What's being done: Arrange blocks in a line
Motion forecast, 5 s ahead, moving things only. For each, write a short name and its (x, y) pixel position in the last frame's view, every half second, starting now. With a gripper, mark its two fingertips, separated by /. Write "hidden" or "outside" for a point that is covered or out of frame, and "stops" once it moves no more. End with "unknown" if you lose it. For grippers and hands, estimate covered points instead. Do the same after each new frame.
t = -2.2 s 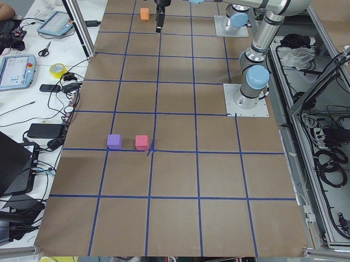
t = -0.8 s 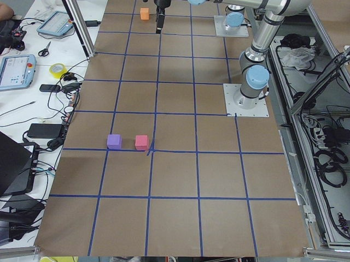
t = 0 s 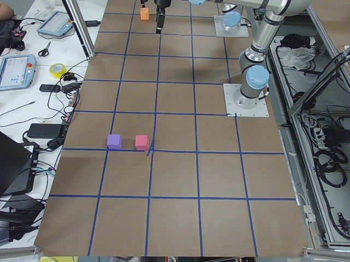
orange cube: (144, 14) (144, 14) (144, 13) (142, 11) (142, 22) (142, 32) (144, 42) (147, 52) (148, 54) stops
robot's left gripper: (158, 34)/(158, 23) (158, 34)/(157, 24) (158, 34)/(157, 24) (158, 34)/(157, 24) (158, 34)/(157, 24) (158, 34)/(158, 24) (158, 34)/(158, 24) (158, 34)/(158, 24) (158, 34)/(158, 24) (158, 35)/(158, 24) (161, 43)/(160, 32)
robot's right gripper: (145, 8)/(145, 2) (145, 15)/(144, 9) (145, 17)/(145, 12) (142, 15)/(143, 11) (139, 23)/(140, 19) (141, 36)/(142, 31) (146, 50)/(146, 45) (147, 56)/(147, 51) (149, 58)/(149, 53) (149, 58)/(149, 52) (147, 42)/(147, 34)

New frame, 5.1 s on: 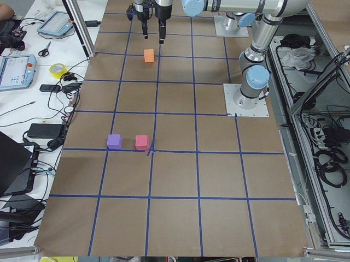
orange cube: (149, 56) (149, 56) (149, 56) (149, 56) (149, 56) (149, 56) (149, 56) (145, 59) (139, 63) (133, 76) (128, 97)
robot's left gripper: (161, 45)/(161, 34) (162, 60)/(162, 49) (153, 60)/(152, 49) (146, 55)/(145, 45) (146, 58)/(144, 48) (148, 60)/(146, 51) (149, 61)/(147, 53) (149, 59)/(148, 54) (140, 63)/(139, 58) (131, 79)/(131, 73) (129, 103)/(128, 97)
robot's right gripper: (147, 38)/(147, 30) (154, 12)/(153, 5) (161, 2)/outside outside outside outside outside outside outside outside outside

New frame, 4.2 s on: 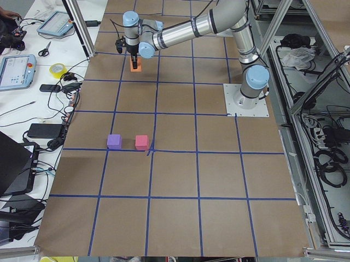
orange cube: (136, 64) (131, 86) (125, 107) (124, 121) (126, 128) (127, 136) (128, 138) (128, 140) stops
robot's left gripper: (135, 70)/(134, 64) (129, 90)/(128, 84) (126, 113)/(126, 106) (121, 130)/(122, 122) (124, 139)/(125, 131) (126, 142)/(127, 134) (127, 143)/(127, 135) (128, 145)/(129, 137) (128, 146)/(129, 138) stops

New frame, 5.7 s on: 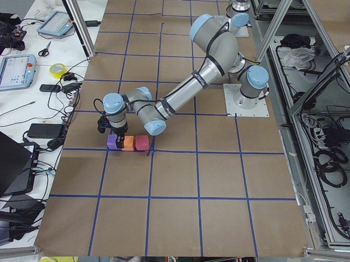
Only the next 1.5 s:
robot's left gripper: (122, 146)/(124, 132) (123, 128)/(127, 114) (131, 91)/(135, 78) (146, 57)/(146, 45)

